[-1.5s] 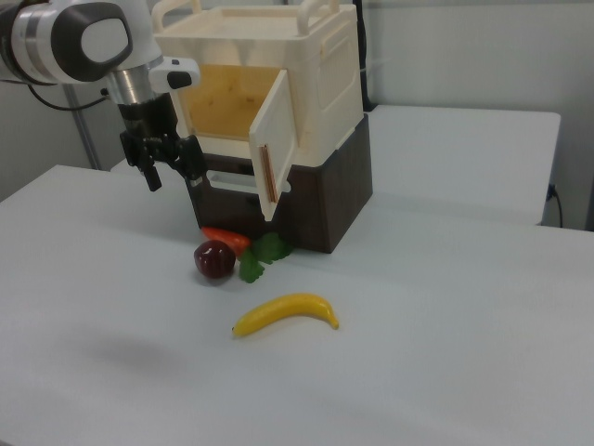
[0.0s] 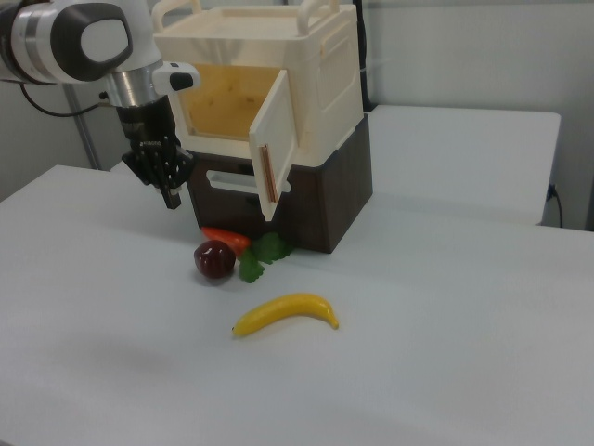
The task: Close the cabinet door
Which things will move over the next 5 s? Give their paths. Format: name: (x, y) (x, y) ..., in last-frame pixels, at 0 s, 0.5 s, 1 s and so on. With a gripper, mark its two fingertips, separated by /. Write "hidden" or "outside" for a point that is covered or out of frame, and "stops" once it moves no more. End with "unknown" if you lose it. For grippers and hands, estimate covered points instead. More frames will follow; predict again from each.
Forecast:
cream cabinet door with copper handle: (274, 142) (274, 142) (274, 142) (272, 142) (268, 143) (233, 127) (228, 114) (236, 103) stops
gripper: (178, 207)/(174, 206) (178, 165)/(178, 165) (225, 90)/(225, 90) (309, 113)/(308, 113) (326, 152)/(326, 152) (252, 142)/(252, 142) (230, 110)/(230, 109) (224, 102)/(224, 102) (221, 118)/(221, 118) (207, 173)/(206, 173) (174, 188)/(173, 188)

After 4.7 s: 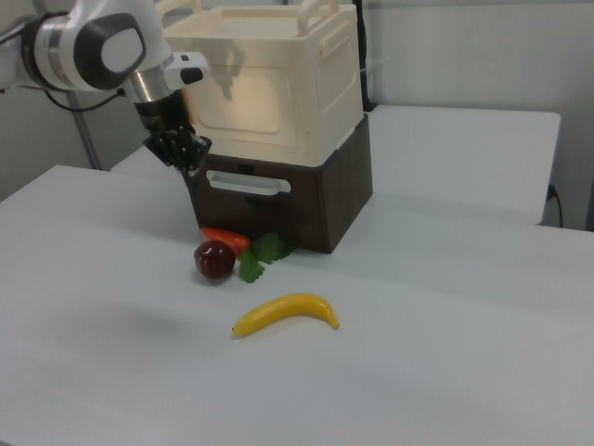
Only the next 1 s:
gripper: (197, 184)/(196, 184) (164, 191)/(161, 191) (183, 196)/(145, 190)

